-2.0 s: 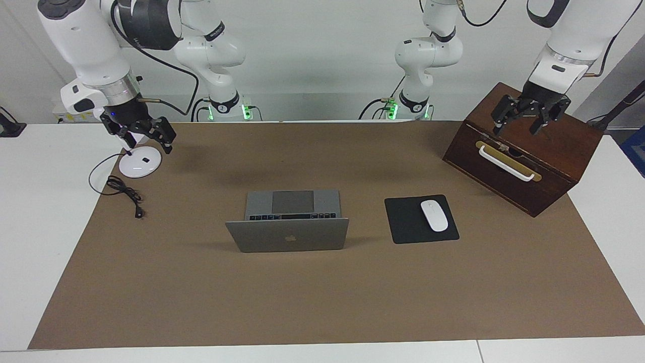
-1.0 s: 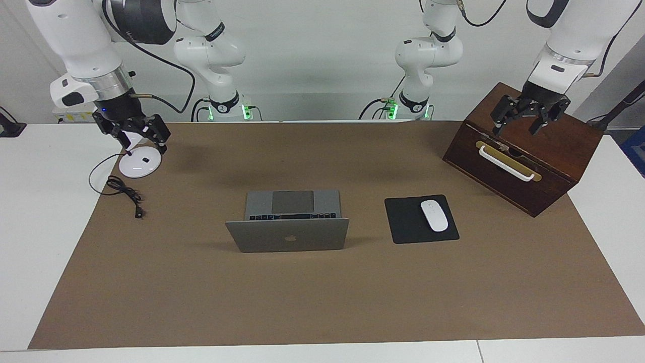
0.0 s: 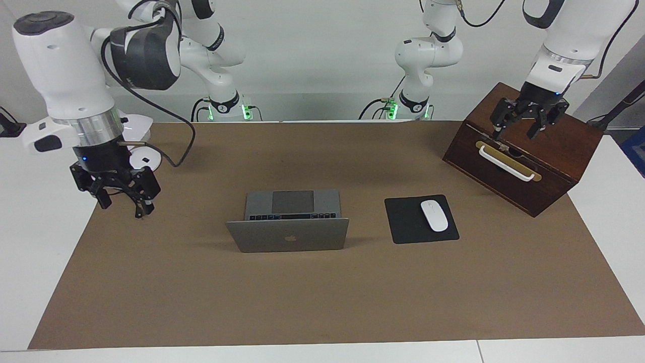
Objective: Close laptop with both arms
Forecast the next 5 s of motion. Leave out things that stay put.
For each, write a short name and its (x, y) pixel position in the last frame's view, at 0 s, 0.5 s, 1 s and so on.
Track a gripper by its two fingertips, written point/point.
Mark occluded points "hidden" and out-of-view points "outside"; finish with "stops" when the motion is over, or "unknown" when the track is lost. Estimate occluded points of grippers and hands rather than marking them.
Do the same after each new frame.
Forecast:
robot's left gripper: (497, 136)/(530, 135) (510, 143)/(520, 143) (491, 153)/(492, 153) (433, 167)/(433, 167) (395, 162)/(395, 162) (366, 165)/(366, 166) (343, 183)/(343, 183) (340, 194)/(340, 194) (336, 203)/(337, 203) stops
robot's right gripper: (108, 206)/(148, 211) (144, 257)/(177, 259) (194, 261)/(194, 261) (241, 259)/(242, 259) (259, 257)/(260, 257) (262, 258)/(263, 258) (272, 254)/(273, 254) (274, 249)/(274, 249) (274, 247)/(275, 247) (279, 237)/(279, 237) (284, 229)/(284, 229)

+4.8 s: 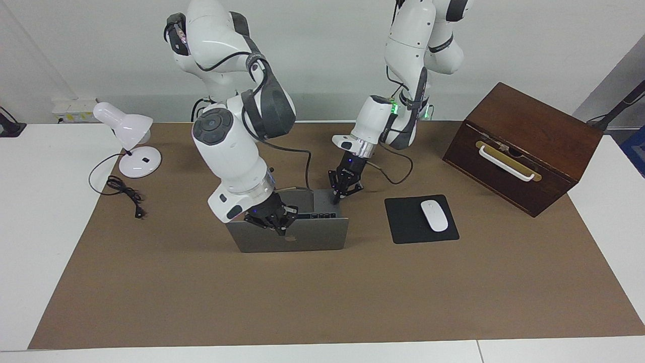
robot's left gripper: (336, 204)/(336, 204) (336, 202)/(336, 202) (336, 200)/(337, 200) (337, 199)/(337, 199) (337, 199)/(337, 199) (337, 199)/(337, 199) (337, 198)/(337, 198) (337, 197)/(337, 198) (338, 197)/(338, 197) (358, 182)/(358, 182) (387, 164)/(387, 164)
robot's right gripper: (282, 233)/(282, 233) (286, 219)/(286, 219) (289, 218)/(289, 218) (293, 219)/(294, 219) (297, 220)/(298, 220) (297, 220)/(297, 220) (291, 222)/(291, 222) (266, 226)/(266, 226) (197, 243)/(197, 243) (134, 183)/(134, 183) (147, 155)/(148, 155)

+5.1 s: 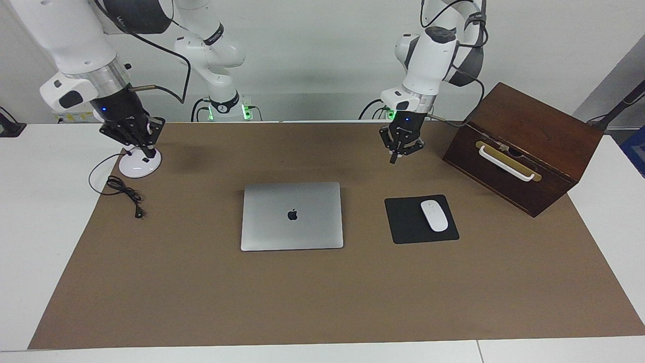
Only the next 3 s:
robot's left gripper: (393, 162)/(393, 162) (429, 147)/(449, 153) (470, 142)/(504, 146) (488, 134)/(523, 136) (489, 129)/(522, 128) stops
robot's right gripper: (152, 156)/(152, 156) (147, 146)/(161, 146) (118, 150)/(158, 150) (122, 149)/(163, 149) (123, 143)/(163, 143) (126, 137)/(165, 138) (127, 131)/(166, 131)

